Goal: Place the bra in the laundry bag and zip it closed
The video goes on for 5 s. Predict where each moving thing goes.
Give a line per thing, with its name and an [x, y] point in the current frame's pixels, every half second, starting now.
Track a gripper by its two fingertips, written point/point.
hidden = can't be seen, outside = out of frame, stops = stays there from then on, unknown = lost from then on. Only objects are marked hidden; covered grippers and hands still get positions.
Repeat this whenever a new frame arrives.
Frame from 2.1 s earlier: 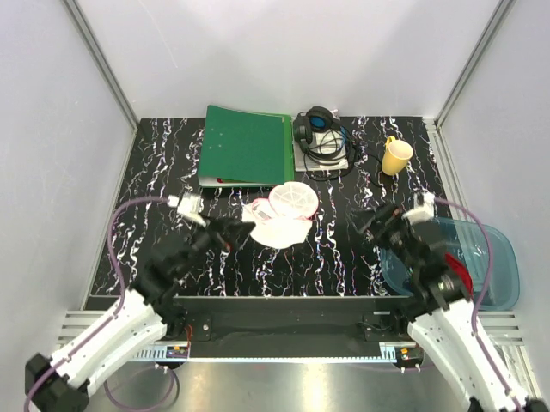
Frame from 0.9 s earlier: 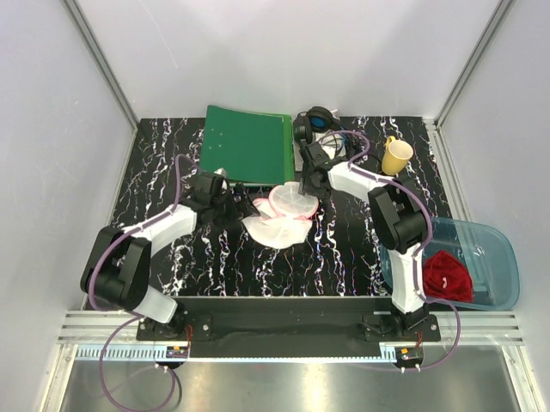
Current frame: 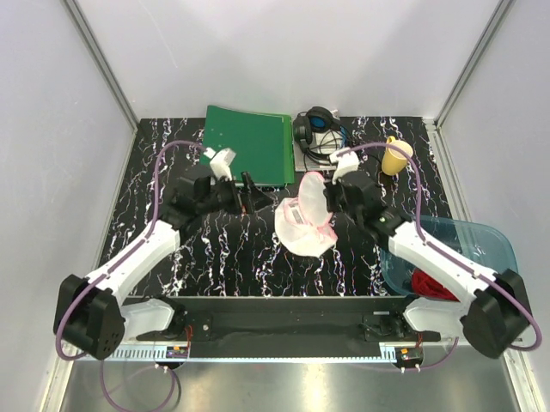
white mesh laundry bag with pink trim: [307, 219] [302, 226] [294, 239] [276, 204] [263, 215] [274, 234] [280, 239] stops
red bra: [440, 276] [440, 276] [440, 276] [440, 276] [440, 276] [440, 276] [440, 276] [439, 276] [426, 263] [387, 222] [354, 194]
robot's left gripper: [253, 201]/[272, 200] [267, 190]/[281, 208] [279, 208]/[282, 216] [254, 178]/[254, 178] [273, 202]/[273, 202] [285, 231]/[310, 252] [276, 238]/[302, 260] [255, 245]/[278, 268] [253, 246]/[275, 268] [249, 235]/[274, 257] [252, 222]/[277, 237]
robot's right gripper: [326, 190]/[326, 190] [309, 204]/[309, 204] [303, 215]/[303, 215] [322, 201]/[347, 203] [379, 214]/[407, 232] [413, 223]/[435, 250] [437, 248]/[445, 279] [444, 258]/[446, 276] [461, 246]/[461, 246] [465, 169]/[465, 169] [366, 163]/[366, 163]

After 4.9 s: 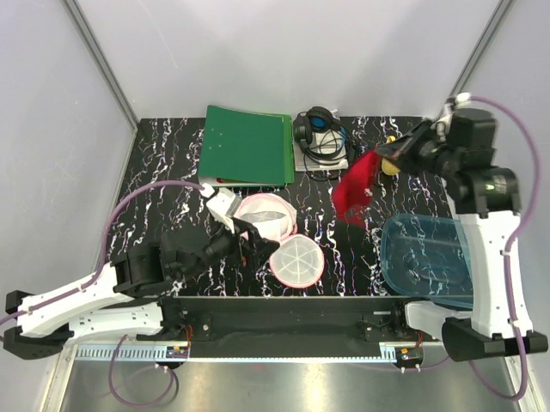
red bra: [354, 188] [351, 224] [350, 231] [347, 234] [346, 233] [325, 223] [288, 210] [280, 213] [279, 223] [291, 223] [317, 206]
robot's left gripper: [253, 226]/[279, 242] [271, 220]/[293, 232] [280, 228]/[301, 234] [294, 230]/[315, 236] [314, 232]/[325, 234] [305, 224]/[305, 224] [288, 216]/[288, 216] [278, 214]/[278, 214] [275, 214]/[275, 214] [285, 204]/[285, 204] [321, 203]/[321, 203]
robot's right gripper: [379, 150]/[379, 150] [364, 194]/[364, 194] [337, 205]/[337, 205] [334, 210]/[334, 210] [334, 204]/[334, 204] [335, 212]/[356, 221] [324, 216]/[340, 218] [309, 229]/[321, 222] [294, 228]/[299, 213] [289, 220]/[289, 220] [327, 210]/[327, 210]

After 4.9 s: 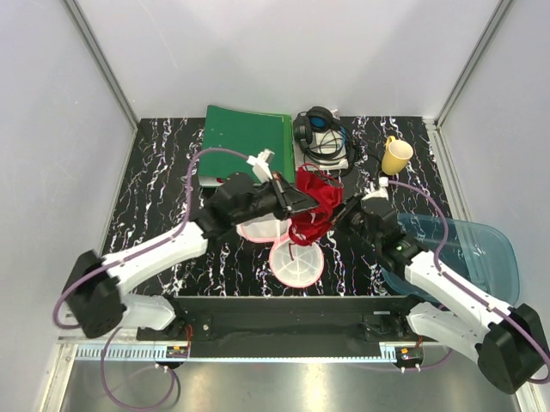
red bra: [314, 206] [336, 206] [333, 214] [333, 216] [333, 221] [333, 222] [333, 222] [332, 223] [334, 223] [337, 218] [326, 233]
robot's left gripper: [318, 202]/[318, 202] [333, 215]/[333, 215] [332, 220]/[332, 220] [332, 222]/[332, 222] [329, 234]/[329, 234] [320, 242]/[337, 232] [312, 228]/[328, 227] [310, 223]/[315, 223] [321, 221]/[321, 221] [322, 219]/[326, 218] [290, 191]/[309, 201]
robot's right gripper: [321, 210]/[321, 210] [346, 212]/[346, 212] [345, 220]/[350, 228] [347, 219]/[364, 236] [341, 216]/[363, 229] [336, 223]/[357, 236] [335, 223]/[356, 236] [334, 222]/[354, 235] [331, 221]/[349, 232] [338, 221]/[339, 222] [340, 218]/[340, 218]

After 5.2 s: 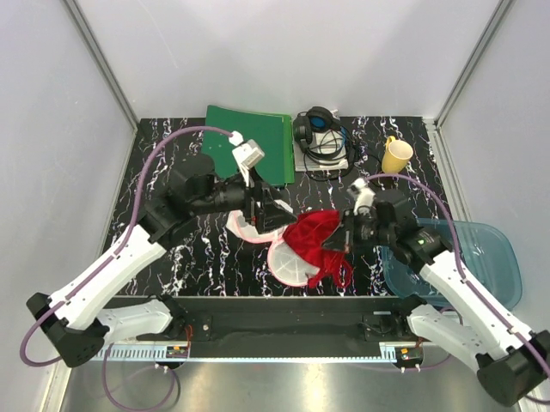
red bra: [318, 244] [311, 263] [308, 270] [304, 275] [303, 277] [298, 276] [287, 269] [280, 242] [278, 226] stops
robot's left gripper: [284, 197]/[297, 217] [288, 245]/[297, 266] [290, 252]/[300, 272] [287, 243]/[300, 260] [290, 260]/[297, 274] [295, 265]/[296, 267] [281, 259]/[281, 259] [269, 224]/[269, 224] [268, 213]/[268, 213] stops
robot's right gripper: [324, 245]/[324, 245] [313, 267]/[313, 267] [309, 271]/[309, 271] [309, 278]/[309, 278] [309, 276]/[309, 276] [304, 281]/[304, 281] [311, 281]/[326, 270] [305, 279]/[320, 273] [301, 270]/[315, 263] [304, 266]/[317, 247] [296, 264]/[305, 241]

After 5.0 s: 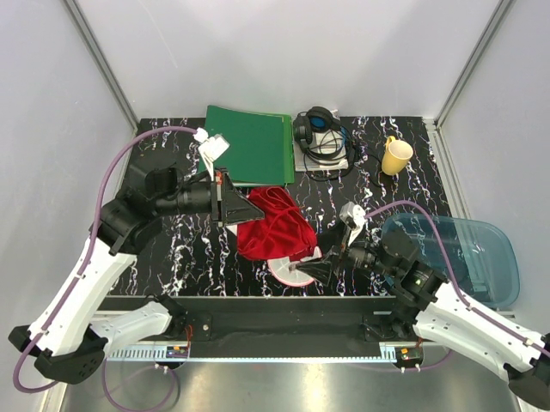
red bra: [275, 227] [275, 221] [275, 224] [276, 229] [294, 240] [299, 259] [305, 257] [306, 253] [299, 234] [293, 220] [290, 216]
robot's left gripper: [264, 213]/[264, 213] [263, 207]/[263, 207] [262, 203]/[262, 203] [264, 217]/[264, 217] [286, 232]/[286, 232] [293, 249]/[293, 249] [300, 251]/[300, 251] [300, 245]/[300, 245] [291, 228]/[291, 228] [285, 217]/[285, 217] [284, 216]/[284, 216]
robot's right gripper: [297, 264]/[306, 241] [295, 269]/[303, 249] [299, 261]/[299, 261] [311, 262]/[311, 262] [301, 252]/[301, 252] [303, 253]/[303, 253] [312, 250]/[318, 249] [312, 249]/[334, 245] [320, 239]/[342, 242] [299, 230]/[315, 233] [289, 213]/[303, 216]

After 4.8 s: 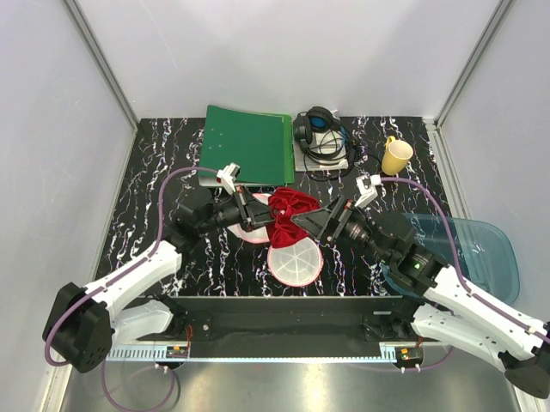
red bra: [290, 216] [288, 216] [288, 217] [280, 226] [271, 234] [274, 236] [272, 239] [267, 235] [263, 231] [260, 232] [258, 237]
robot's left gripper: [284, 215]/[284, 215] [282, 215]/[282, 215] [264, 223]/[270, 216] [227, 229]/[243, 223] [222, 213]/[237, 210] [237, 205]/[244, 205] [247, 216]/[247, 216] [258, 240]/[258, 240] [226, 221]/[243, 214] [227, 220]/[236, 215] [216, 219]/[231, 214]
robot's right gripper: [293, 217]/[306, 219] [289, 210]/[301, 214] [299, 207]/[299, 207] [292, 219]/[292, 219] [277, 228]/[277, 228] [286, 229]/[286, 229] [282, 236]/[282, 236] [266, 226]/[266, 226] [262, 223]/[262, 223] [263, 226]/[263, 226] [254, 232]/[257, 233]

